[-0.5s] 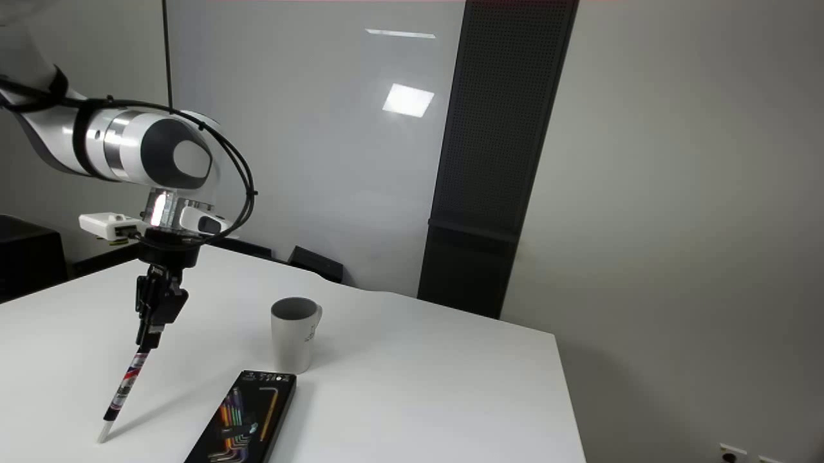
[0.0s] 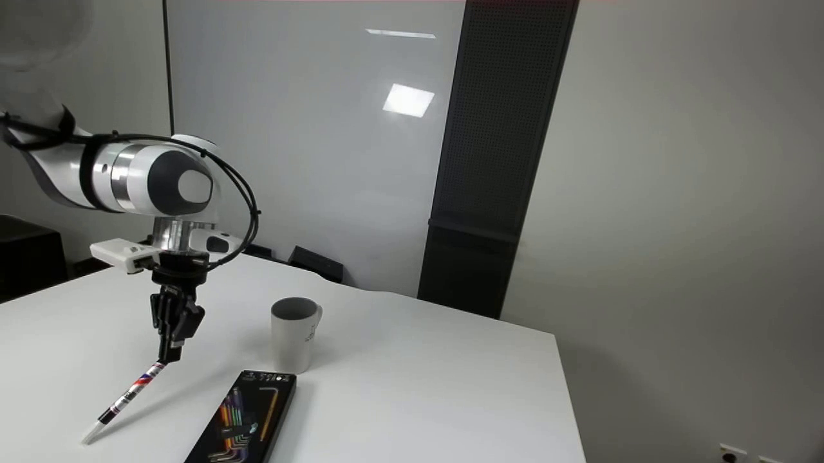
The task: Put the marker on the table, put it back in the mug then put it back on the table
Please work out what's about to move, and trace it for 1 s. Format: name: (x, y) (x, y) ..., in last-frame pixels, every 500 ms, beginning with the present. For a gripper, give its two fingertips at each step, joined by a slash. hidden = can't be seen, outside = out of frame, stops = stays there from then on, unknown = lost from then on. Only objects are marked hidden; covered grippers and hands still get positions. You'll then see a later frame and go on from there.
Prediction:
marker with white cap: (127, 399) (143, 396) (158, 407)
gripper: (173, 360)/(166, 355) (194, 368)/(186, 363) (204, 366)/(187, 354)

